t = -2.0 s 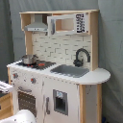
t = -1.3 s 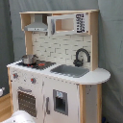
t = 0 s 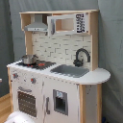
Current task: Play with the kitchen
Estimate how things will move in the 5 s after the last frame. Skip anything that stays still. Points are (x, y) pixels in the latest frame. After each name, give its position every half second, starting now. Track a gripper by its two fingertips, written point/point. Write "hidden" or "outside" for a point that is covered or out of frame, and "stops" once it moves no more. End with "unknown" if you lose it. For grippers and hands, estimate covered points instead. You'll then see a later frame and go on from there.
gripper: outside/(1, 79) outside/(0, 72) outside/(4, 68) (6, 55)/(9, 65) (12, 52)/(13, 63) (14, 50)/(14, 61) (17, 49)/(15, 60) (19, 49)/(16, 59) (21, 48)/(18, 58) (23, 47)/(19, 56) (24, 48)/(19, 56)

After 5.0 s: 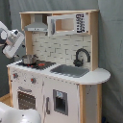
gripper: (24, 48)/(19, 56) (27, 50)/(21, 58) (29, 51)/(23, 58) (30, 50)/(24, 57) (29, 51)/(24, 57) (29, 52)/(24, 58) (29, 53)/(25, 59) (28, 55)/(25, 60) (29, 59)/(26, 63) (28, 61)/(27, 63) (27, 62)/(27, 62)

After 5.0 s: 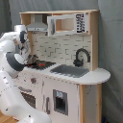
small steel pot: (29, 59) (30, 58) (30, 58) (31, 58) (32, 59) (26, 59) (21, 59) (20, 61) (19, 62) (20, 63) (21, 64)
gripper: (27, 62)/(27, 62) (27, 60)/(27, 60) (28, 60)/(28, 60) (27, 59)/(27, 59) (27, 60)/(27, 60) (20, 60)/(20, 60) (17, 61)/(17, 61) (15, 62)/(15, 62) (15, 64)/(15, 64) (15, 65)/(15, 65) (17, 66)/(17, 66)

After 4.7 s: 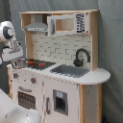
small steel pot: (20, 64) (21, 65) (23, 66) (25, 66) (29, 65) (36, 63) (46, 62) (53, 61) (60, 63) (64, 65) (64, 65)
gripper: (16, 65)/(16, 65) (17, 67)/(17, 67) (19, 68)/(19, 68) (21, 69)/(21, 69) (23, 69)/(23, 69) (31, 67)/(31, 67) (40, 66)/(40, 66) (49, 66)/(49, 66) (57, 70)/(57, 70) (58, 68)/(58, 68) (58, 66)/(58, 66)

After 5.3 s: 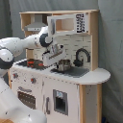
small steel pot: (64, 65) (66, 68) (67, 70) (66, 71) stops
gripper: (57, 68)/(57, 68) (58, 71)/(58, 71) (60, 72)/(60, 72) (62, 67)/(55, 71) (55, 60)/(48, 64) (41, 58)/(35, 63) (32, 57)/(27, 62) (26, 57)/(20, 62) (20, 59)/(15, 64) (16, 61)/(11, 66) (12, 62)/(7, 68)

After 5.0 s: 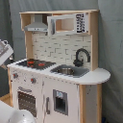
gripper: (12, 62)/(7, 68) (9, 65)/(4, 72) (8, 67)/(4, 74) (9, 66)/(4, 73) (9, 62)/(5, 71) (9, 58)/(5, 67) (10, 54)/(8, 63) (13, 49)/(12, 58) (15, 44)/(15, 55) (16, 42)/(18, 54) (19, 42)/(21, 54)

